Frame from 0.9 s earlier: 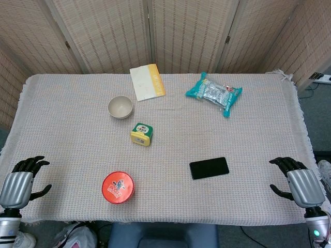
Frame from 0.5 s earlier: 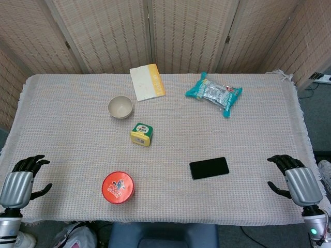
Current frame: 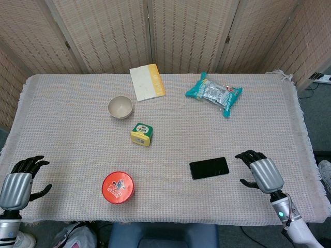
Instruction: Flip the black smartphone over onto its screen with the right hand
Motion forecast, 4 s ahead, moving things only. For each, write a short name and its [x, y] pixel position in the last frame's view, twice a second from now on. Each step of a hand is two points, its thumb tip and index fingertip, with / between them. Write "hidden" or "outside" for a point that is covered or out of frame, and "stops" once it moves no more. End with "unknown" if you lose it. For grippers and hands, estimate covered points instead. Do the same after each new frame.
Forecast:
black smartphone with teal back: [209, 168] [209, 168] [209, 168] [209, 167] [207, 164] [206, 161] [204, 157] [203, 150] [202, 148]
left robot hand: [51, 185]/[49, 163] [46, 187]/[44, 165] [44, 188]/[41, 166] [43, 188]/[40, 166] [43, 187]/[40, 165] [41, 187]/[38, 164] stops
right robot hand: [241, 180]/[235, 157] [223, 179]/[215, 160] [212, 178]/[204, 161] [211, 176]/[203, 159] [210, 172]/[202, 156] [208, 170]/[201, 154] [207, 161]/[200, 153] [206, 150]/[200, 143] [222, 146]/[216, 135]

